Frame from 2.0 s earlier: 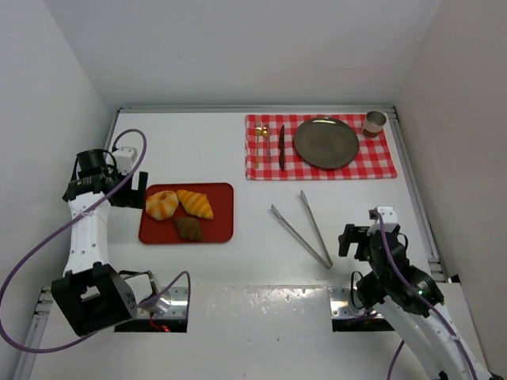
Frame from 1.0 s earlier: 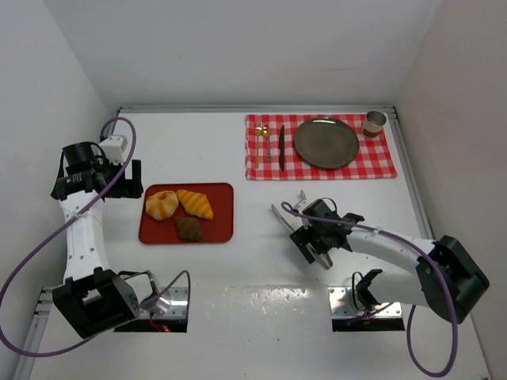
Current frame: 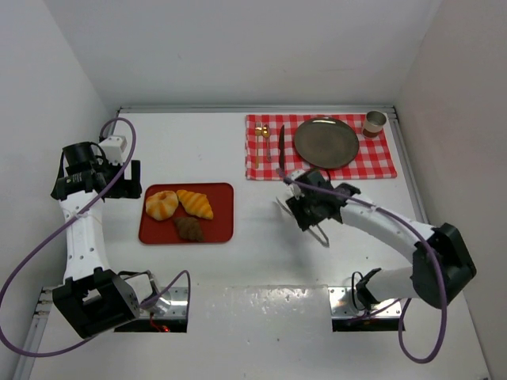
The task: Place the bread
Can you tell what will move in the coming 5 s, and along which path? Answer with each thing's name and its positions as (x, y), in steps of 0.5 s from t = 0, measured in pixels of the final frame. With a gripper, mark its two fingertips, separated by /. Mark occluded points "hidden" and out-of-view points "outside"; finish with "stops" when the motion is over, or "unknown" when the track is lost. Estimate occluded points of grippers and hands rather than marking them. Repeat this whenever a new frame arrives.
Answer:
metal tongs: (304, 218) (285, 203) (226, 202) (217, 202) (220, 201) (273, 146) (345, 142) (360, 144) (360, 138) (284, 184) (222, 222)
striped golden croissant: (196, 203) (196, 203) (196, 203) (195, 201) (194, 197) (249, 129) (329, 131) (343, 134) stops
right gripper: (304, 230)/(313, 225) (290, 217)/(297, 209) (233, 213)/(236, 202) (222, 210)/(225, 201) (223, 206)/(225, 200) (278, 155)/(282, 149) (347, 147)/(352, 143) (360, 149)/(365, 144) (358, 145)/(364, 139) (288, 192)/(292, 183) (230, 232)/(233, 221)

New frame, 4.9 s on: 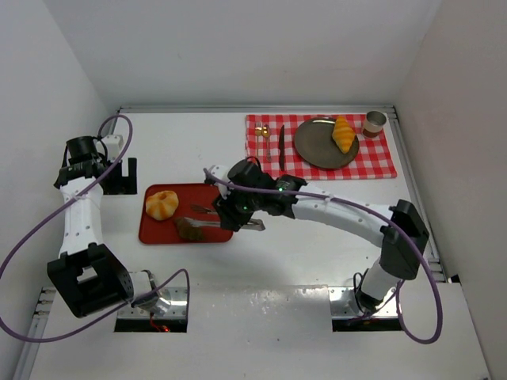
metal tongs: (223, 220) (216, 228) (215, 232) (215, 235) (223, 210) (285, 148) (324, 153) (342, 152) (310, 155) (215, 178) (190, 199)
dark brown croissant: (189, 229) (189, 229) (189, 229) (186, 229) (188, 198) (253, 120) (306, 130) (323, 134) hidden (323, 135) (323, 135)
left gripper: (117, 158)/(133, 158) (118, 160)/(134, 160) (118, 160)/(134, 160) (118, 160)/(134, 160) (119, 161)/(134, 161) (120, 164)/(136, 163) (121, 164)/(136, 164) (122, 165)/(137, 164) (122, 165)/(137, 164) (125, 169)/(140, 168) (121, 172)/(136, 171)
right gripper: (231, 230)/(234, 219) (226, 241)/(229, 229) (224, 245)/(227, 234) (223, 245)/(226, 235) (229, 219)/(232, 210) (286, 158)/(291, 151) (324, 158)/(329, 153) (340, 157)/(346, 151) (311, 164)/(317, 156) (223, 187)/(224, 175) (196, 208)/(196, 197)

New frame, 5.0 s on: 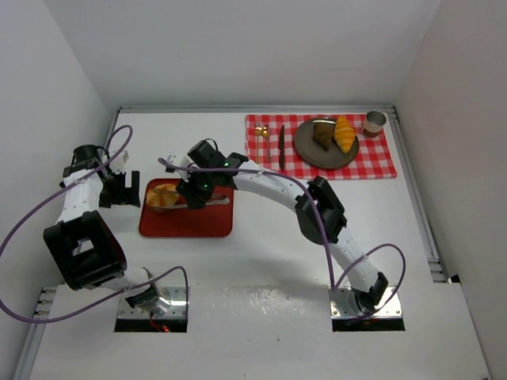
metal tongs: (190, 199) (190, 202) (195, 196) (264, 161) (314, 154) (321, 162) (321, 164) (328, 156) (321, 189) (324, 230) (332, 241)
round golden bread roll: (162, 198) (159, 196) (159, 187) (240, 136) (301, 129) (313, 141) stops
right gripper: (196, 208)/(196, 197) (198, 208)/(198, 200) (202, 204)/(203, 197) (265, 169)/(270, 163) (313, 160)/(319, 156) (319, 166)/(325, 162) (318, 167)/(325, 163) (324, 160)/(332, 154) (319, 195)/(327, 189) (321, 238)/(332, 234) (328, 251)/(343, 250)

